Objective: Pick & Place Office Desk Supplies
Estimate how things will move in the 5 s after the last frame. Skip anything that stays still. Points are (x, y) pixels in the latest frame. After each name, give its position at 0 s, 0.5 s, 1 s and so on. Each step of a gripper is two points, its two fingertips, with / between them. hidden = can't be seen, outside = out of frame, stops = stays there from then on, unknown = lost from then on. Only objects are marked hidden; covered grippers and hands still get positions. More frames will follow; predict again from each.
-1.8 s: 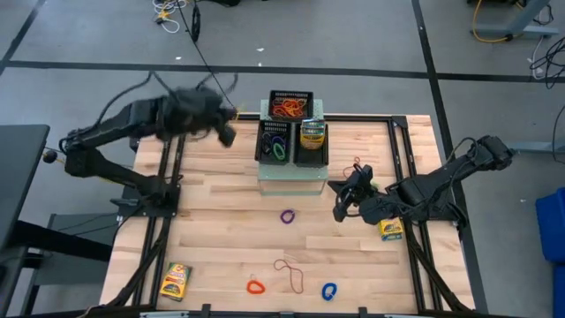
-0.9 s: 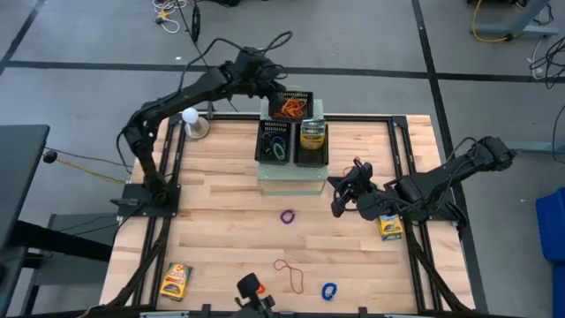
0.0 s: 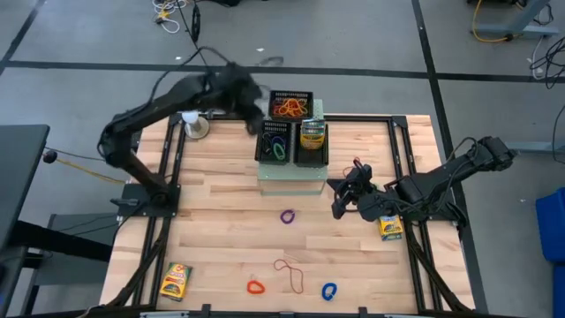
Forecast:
yellow crayon box: (176, 281) (176, 281) (176, 281) (178, 283) (181, 284) (194, 281) (236, 254) (271, 225) (282, 222) (292, 207) (301, 183)
robot's left gripper: (261, 110)/(265, 115) (248, 195)/(248, 195) (194, 253)/(194, 257) (182, 259)/(180, 269) (178, 270)/(177, 275) (192, 266)/(192, 266) (225, 246)/(225, 247) (260, 224)/(260, 224) (274, 223)/(274, 223) stops
robot's right gripper: (327, 181)/(328, 181) (327, 182)/(328, 182) (326, 189)/(326, 188) (323, 189)/(323, 188) (321, 184)/(322, 183) (322, 183)/(322, 183) (322, 184)/(322, 183) (316, 208)/(316, 207) (301, 223)/(307, 221) (291, 222)/(296, 221) (301, 218)/(304, 216)

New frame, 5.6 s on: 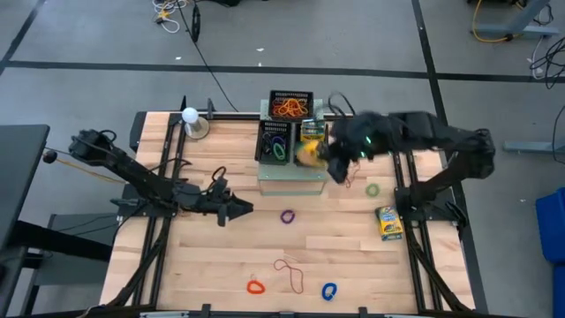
yellow crayon box: (312, 155) (311, 142) (310, 140) (310, 142) (309, 144) (309, 145) (308, 145) hidden hidden hidden hidden
robot's right gripper: (319, 158)/(322, 152) (319, 150)/(320, 142) (320, 149)/(320, 141) (318, 147)/(318, 139) (318, 145)/(317, 137) (317, 141)/(318, 130) (318, 141)/(320, 127) (315, 153)/(315, 152) (311, 153)/(311, 153) stops

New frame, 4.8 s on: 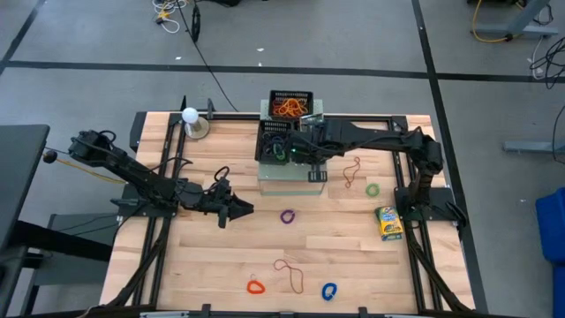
robot's left gripper: (254, 207)/(254, 211) (254, 207)/(254, 211) (254, 207)/(254, 211) (254, 207)/(254, 211) (253, 209)/(253, 212) (247, 222)/(247, 223) (244, 219)/(244, 220) (244, 218)/(244, 219) stops
robot's right gripper: (312, 156)/(312, 156) (308, 151)/(308, 151) (324, 156)/(324, 156) (329, 160)/(329, 160) (329, 168)/(329, 168) (329, 231)/(329, 231) (310, 271)/(311, 270) (289, 251)/(291, 244) (283, 225)/(285, 215) (287, 227)/(288, 222) (284, 224)/(284, 224)

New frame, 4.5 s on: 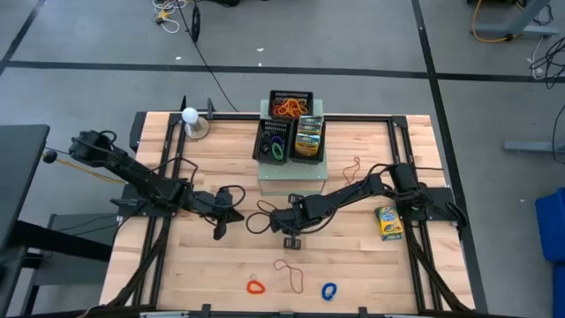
purple hair tie: hidden hidden (275, 186) (273, 156) hidden hidden hidden hidden hidden (269, 135) (269, 135)
robot's left gripper: (244, 219)/(244, 219) (245, 214)/(245, 215) (245, 211)/(245, 212) (245, 209)/(246, 210) (246, 208)/(246, 209) (246, 206)/(246, 207) (246, 206)/(247, 207) (246, 206)/(247, 207) (248, 206)/(248, 207) (249, 215)/(249, 216) (245, 227)/(245, 227)
robot's right gripper: (287, 227)/(288, 222) (284, 224)/(284, 224) (279, 202)/(280, 201) (272, 161)/(273, 160) (268, 141)/(269, 140) (270, 137)/(270, 137) (271, 134)/(272, 132) (268, 136)/(274, 127) (288, 159)/(288, 159) (321, 192)/(321, 192) (345, 192)/(345, 192)

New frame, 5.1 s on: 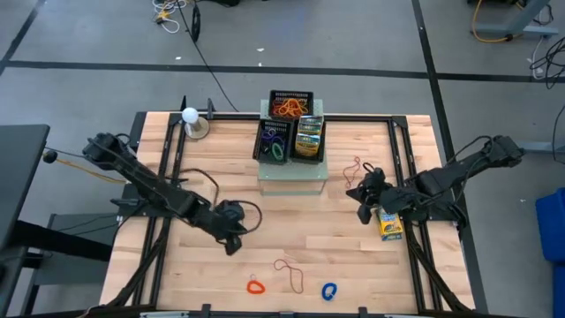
red-orange hair tie: (255, 287) (255, 287) (255, 287) (255, 287) (255, 286) (253, 284) (252, 282) hidden (247, 274) stops
robot's left gripper: (246, 230)/(247, 231) (259, 254)/(259, 255) (246, 283)/(248, 288) (254, 280)/(258, 285) (248, 284)/(252, 289) (246, 281)/(248, 284) (241, 274)/(241, 275) (236, 260)/(239, 265) (232, 276)/(239, 279) (237, 270)/(244, 271) (232, 273)/(240, 274)

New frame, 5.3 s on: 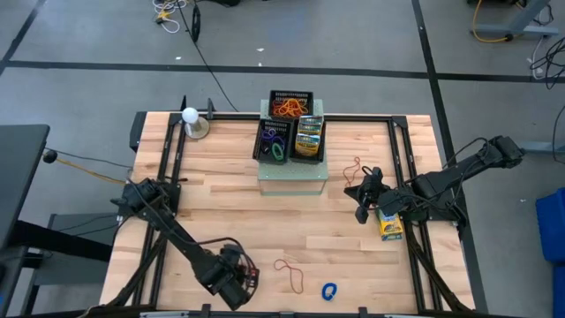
red-orange hair tie: (250, 277) (260, 214) (269, 167) (275, 147) (273, 153) stops
robot's left gripper: (238, 273)/(242, 274) (251, 245)/(252, 245) (260, 152)/(260, 152) (267, 143)/(270, 145) (263, 138)/(267, 144) (255, 172)/(255, 172) (246, 181)/(246, 181) (241, 183)/(241, 183) stops
robot's right gripper: (344, 192)/(345, 190) (344, 192)/(345, 190) (344, 187)/(345, 186) (345, 183)/(346, 182) (344, 187)/(345, 186) (342, 192)/(343, 191) (334, 212)/(334, 211) (333, 236)/(335, 233) (344, 196)/(352, 194) (347, 182)/(355, 181) (348, 182)/(352, 182)

